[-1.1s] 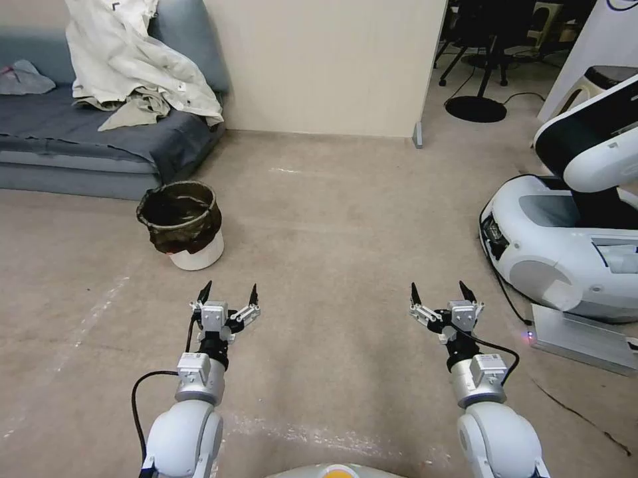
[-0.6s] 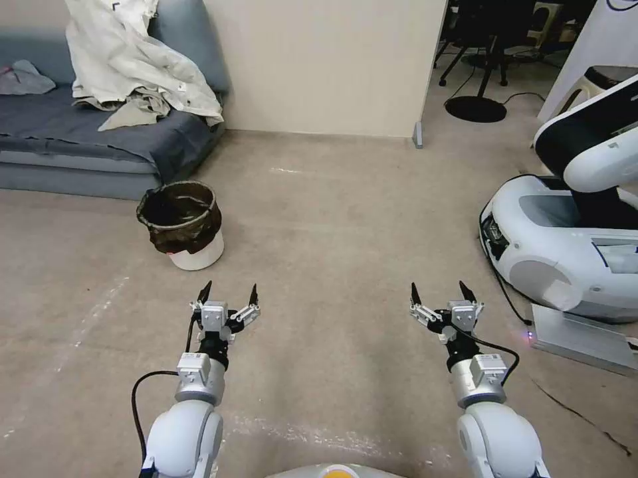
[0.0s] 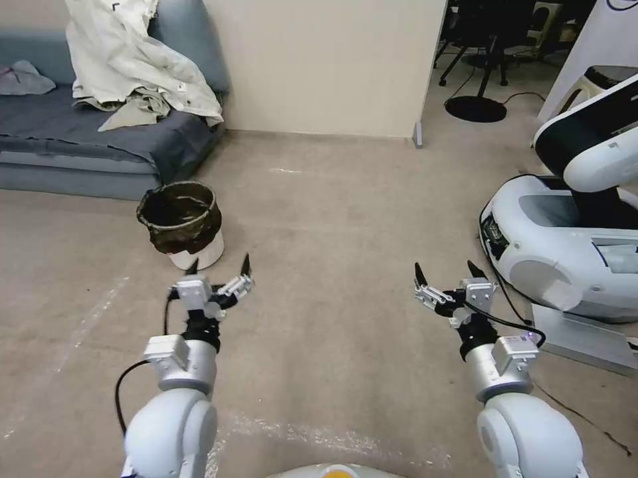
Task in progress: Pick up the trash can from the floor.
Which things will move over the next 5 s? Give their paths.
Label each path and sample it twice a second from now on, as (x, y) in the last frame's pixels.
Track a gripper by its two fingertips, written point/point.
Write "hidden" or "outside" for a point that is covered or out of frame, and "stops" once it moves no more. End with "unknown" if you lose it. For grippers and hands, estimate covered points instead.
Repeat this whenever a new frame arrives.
white trash can with black liner: (183, 225) (184, 225) (192, 223) (231, 213) (276, 206) (276, 210) (273, 229) (269, 253) (265, 275) (262, 295) (262, 295)
robot's left gripper: (199, 260)/(248, 255) (185, 265)/(236, 260) (186, 267)/(237, 262) (183, 268)/(235, 262) (180, 267)/(232, 261) (176, 268)/(229, 261) (171, 268)/(224, 261) (169, 269)/(223, 261) (167, 268)/(220, 260) (163, 265)/(214, 254) (191, 283)/(230, 269)
robot's right gripper: (471, 261)/(420, 263) (470, 266)/(419, 269) (469, 267)/(419, 269) (466, 265)/(417, 267) (463, 263)/(414, 266) (460, 264)/(412, 267) (457, 265)/(410, 269) (456, 265)/(408, 269) (452, 264)/(405, 268) (449, 259)/(402, 264) (445, 257)/(398, 263)

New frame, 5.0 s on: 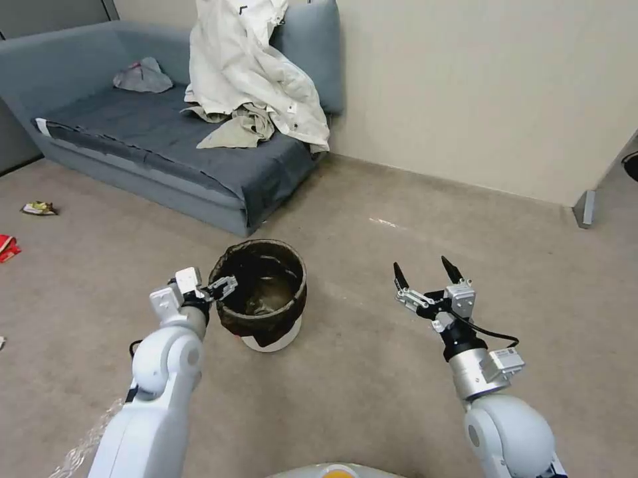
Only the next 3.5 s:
white trash can with black liner: (262, 295) (262, 295) (262, 295) (261, 293) (255, 289) (252, 285) (248, 281) (245, 279)
robot's left gripper: (191, 283)/(230, 269) (200, 278)/(234, 266) (211, 278)/(229, 271) (218, 279)/(220, 279) (210, 270)/(212, 269) (198, 267)/(200, 266) stops

